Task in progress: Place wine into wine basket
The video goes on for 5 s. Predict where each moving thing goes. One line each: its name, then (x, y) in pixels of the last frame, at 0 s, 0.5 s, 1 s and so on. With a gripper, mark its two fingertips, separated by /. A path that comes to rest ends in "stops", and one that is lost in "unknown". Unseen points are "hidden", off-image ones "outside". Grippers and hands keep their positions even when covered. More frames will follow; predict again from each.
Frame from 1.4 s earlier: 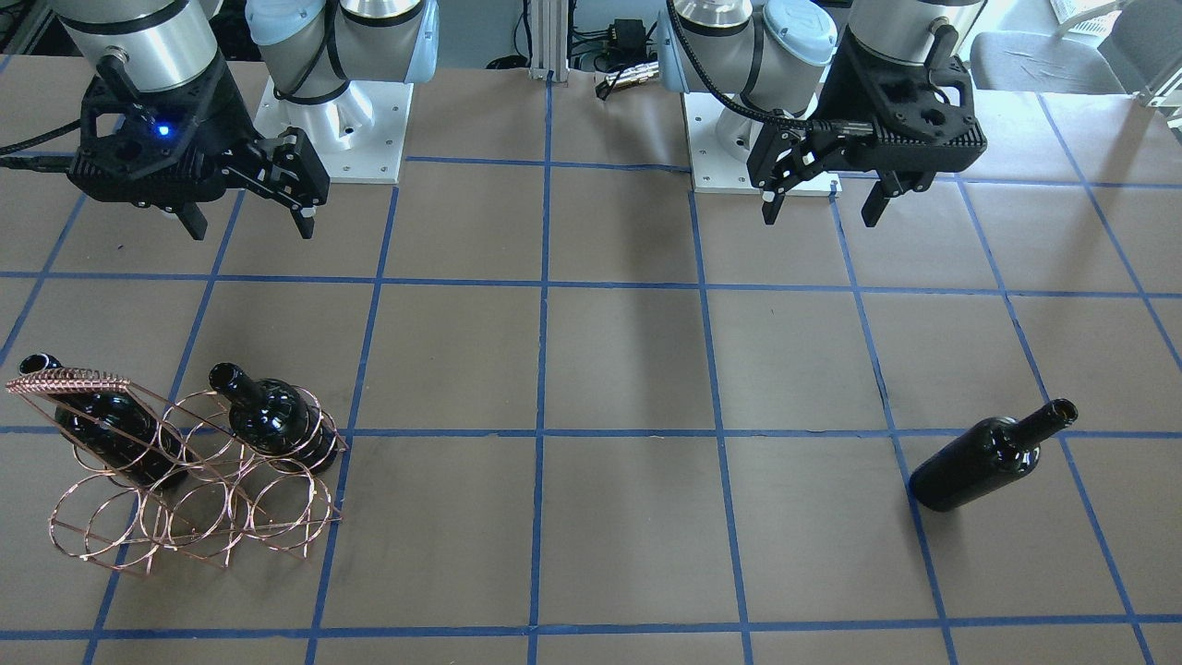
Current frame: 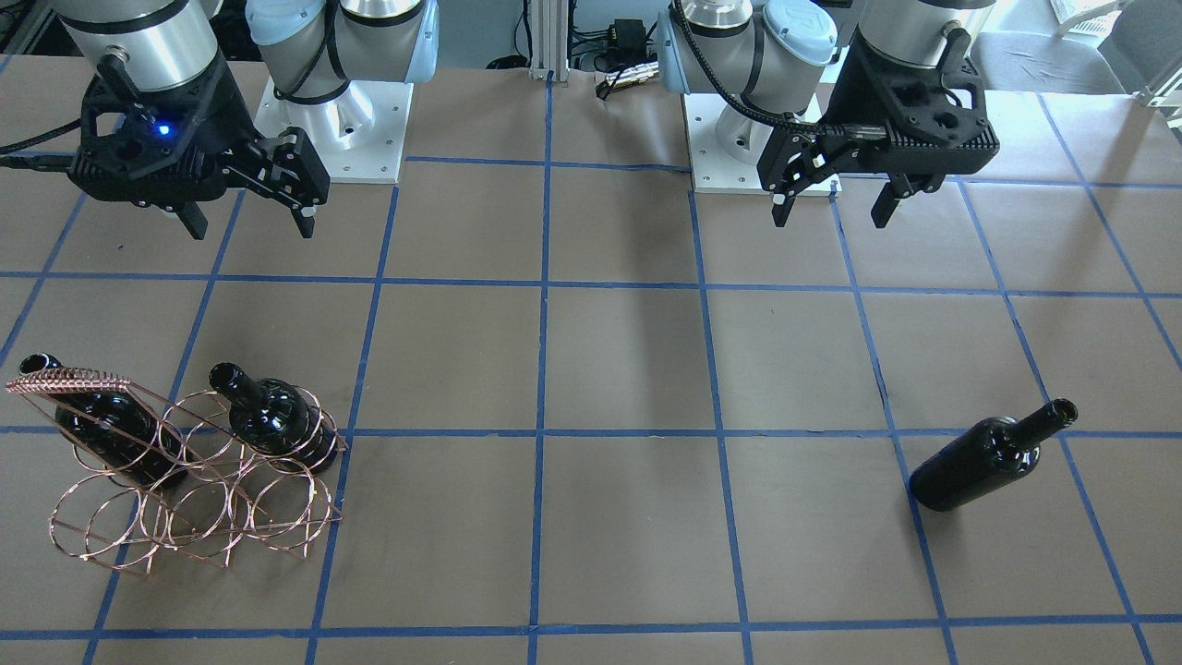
robot's left gripper: (877, 223)/(786, 223) (882, 225)/(791, 225) (977, 250)/(886, 253) (1116, 342)/(1022, 342) (1151, 415)/(1064, 418) (1117, 441)/(1037, 444) (1081, 445)/(1021, 447) (1070, 440)/(1019, 442) (1056, 432)/(1017, 434) (1044, 430)/(1015, 431) (1044, 424)/(1017, 424)

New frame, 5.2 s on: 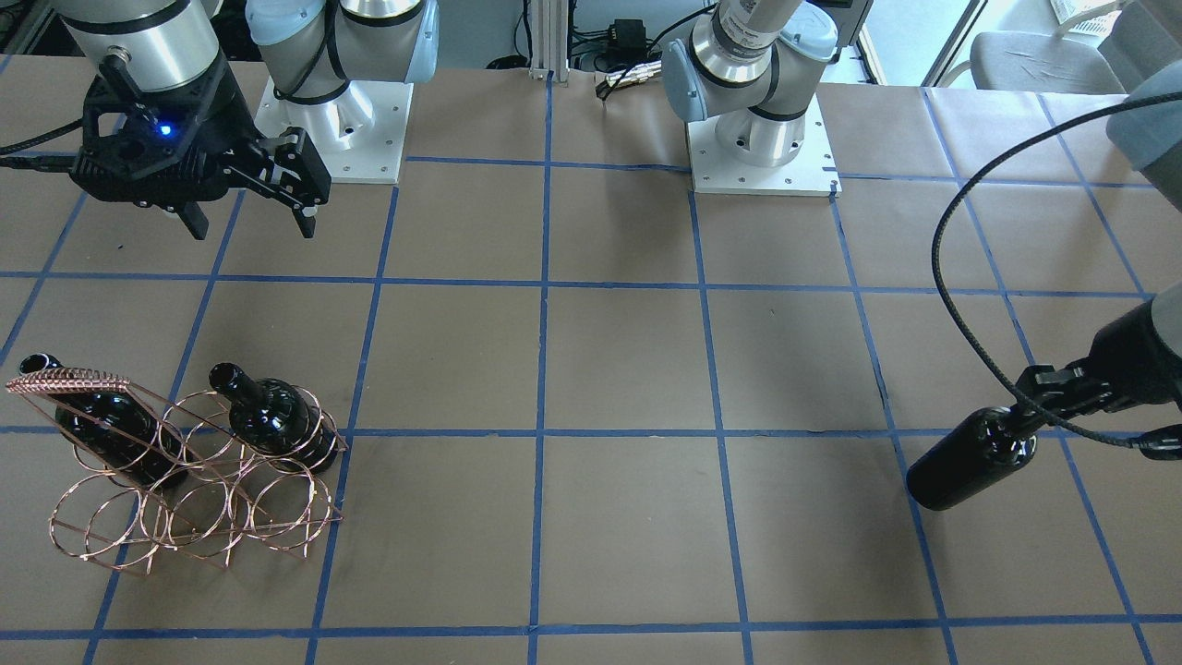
dark wine bottle: (979, 454) (850, 411) (724, 368) (654, 330) (590, 294) (582, 284) (574, 275) stops
robot's left gripper: (1039, 416)/(1010, 416) (929, 370)/(899, 371) (759, 312)/(729, 313) (640, 263)/(612, 262) (595, 230)/(568, 228) (590, 225)/(564, 223) (591, 224)/(563, 222) (641, 221)/(562, 219) (834, 249)/(745, 258) (987, 258)/(901, 275) (996, 222)/(910, 238)
robot's right gripper: (307, 233)/(207, 233) (307, 233)/(207, 233) (307, 233)/(207, 233) (307, 233)/(208, 233) (307, 233)/(208, 233) (307, 233)/(207, 233) (306, 233)/(206, 234) (303, 235)/(200, 235) (302, 246)/(200, 246) (402, 221)/(306, 223) (568, 194)/(481, 191)

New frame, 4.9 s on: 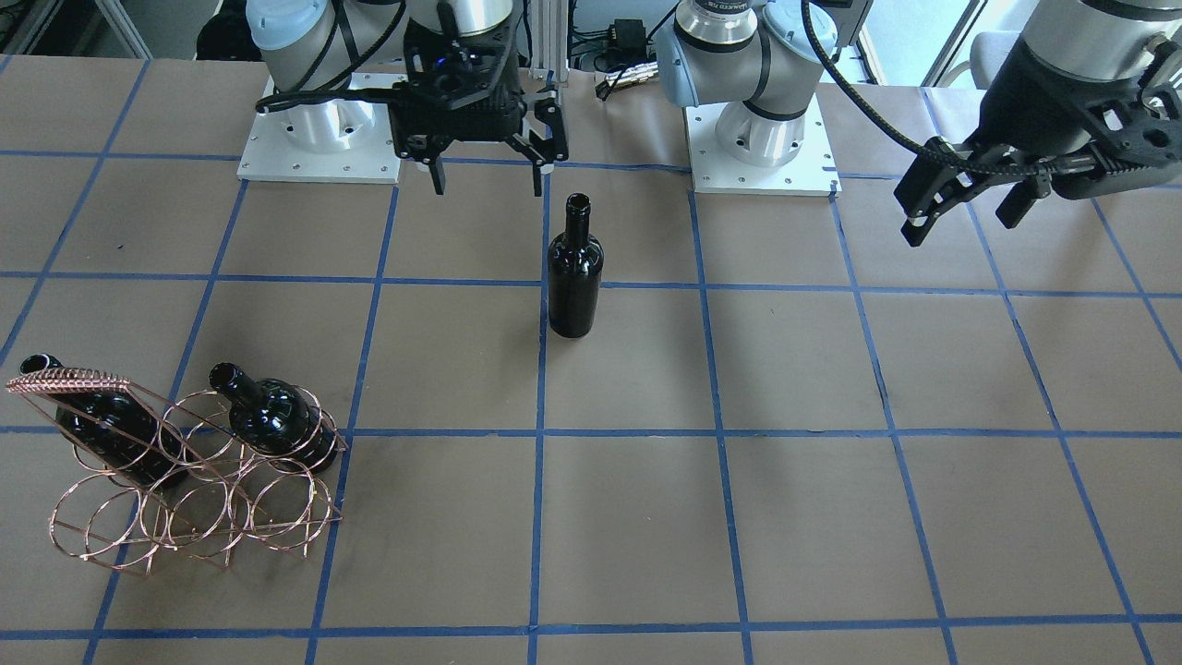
dark wine bottle: (574, 275) (574, 275) (574, 275) (574, 275) (574, 275) (574, 275) (574, 275) (577, 273) (579, 271) (495, 256) (306, 250)
robot's left gripper: (998, 226)/(911, 242) (996, 222)/(908, 236) (993, 223)/(905, 235) (994, 225)/(906, 238) (991, 227)/(904, 240) (987, 227)/(900, 240) (976, 226)/(890, 240) (959, 225)/(875, 240) (953, 224)/(868, 239) (941, 222)/(856, 238) (894, 219)/(808, 234)
robot's right gripper: (534, 195)/(444, 193) (617, 199)/(536, 194) (610, 220)/(536, 214) (612, 222)/(541, 217) (614, 234)/(552, 234) (611, 239)/(554, 240) (604, 238)/(559, 238) (593, 240)/(563, 240) (596, 237)/(570, 237) (537, 209)/(508, 208) (311, 182)/(275, 182)

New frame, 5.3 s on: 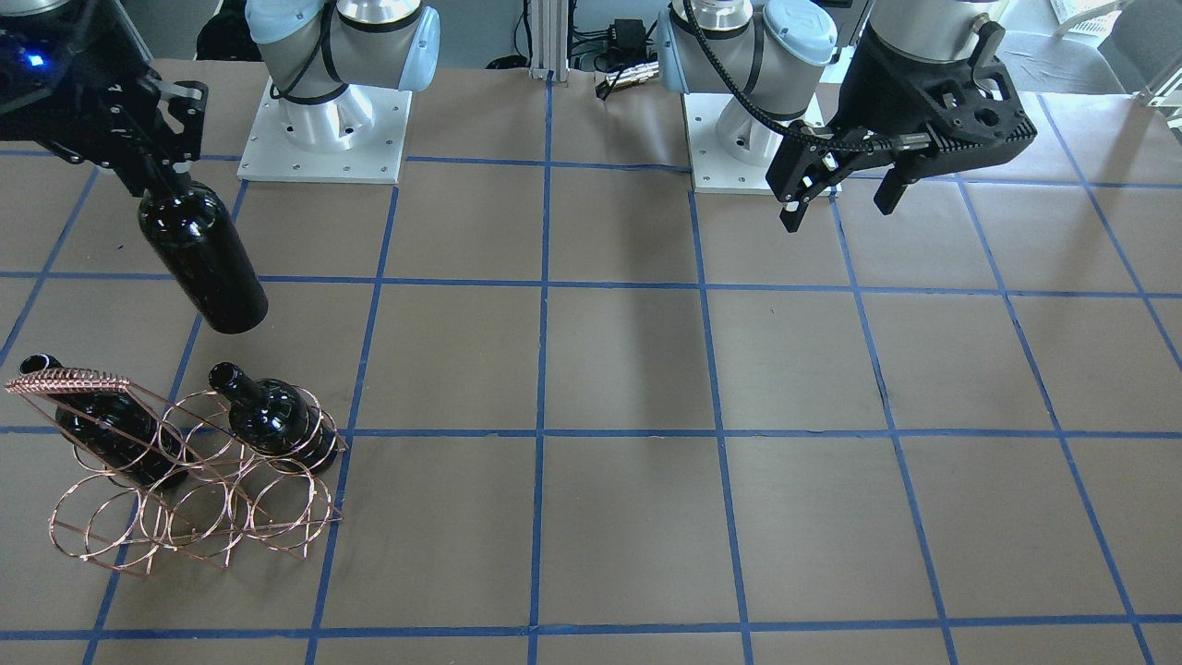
dark wine bottle: (196, 246) (164, 297) (134, 346) (144, 363) (155, 379) (165, 396) (175, 411) (182, 420) stops
robot's left gripper: (876, 211)/(791, 226) (868, 208)/(783, 223) (854, 206)/(768, 219) (846, 206)/(758, 213) (849, 201)/(760, 207) (852, 199)/(762, 204) (852, 197)/(762, 200) (854, 195)/(763, 195) (851, 193)/(760, 191) (839, 189)/(749, 182) (851, 190)/(760, 182)
robot's right gripper: (188, 189)/(148, 190) (116, 241)/(74, 244) (110, 298)/(67, 302) (115, 334)/(73, 338) (125, 346)/(85, 351) (133, 355)/(94, 360) (147, 375)/(110, 380) (160, 388)/(124, 394) (165, 394)/(130, 400) (165, 398)/(128, 404) (184, 365)/(80, 382)

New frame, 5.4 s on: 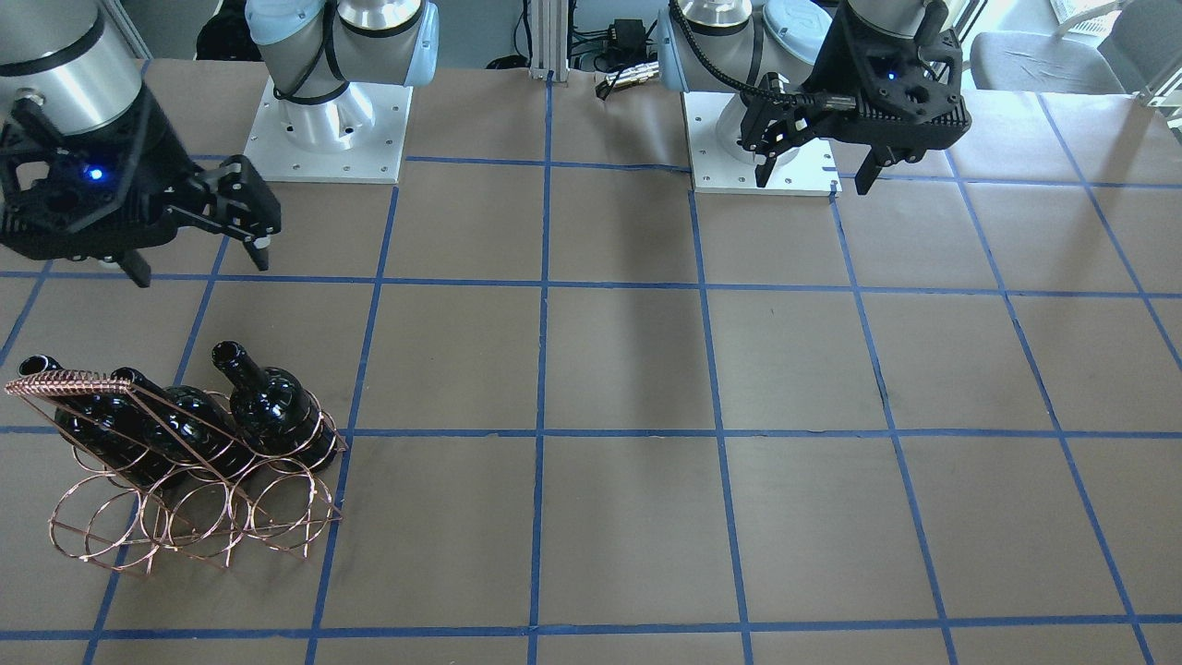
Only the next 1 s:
robot's right gripper: (259, 267)/(148, 281) (379, 225)/(276, 228) (381, 230)/(279, 231)

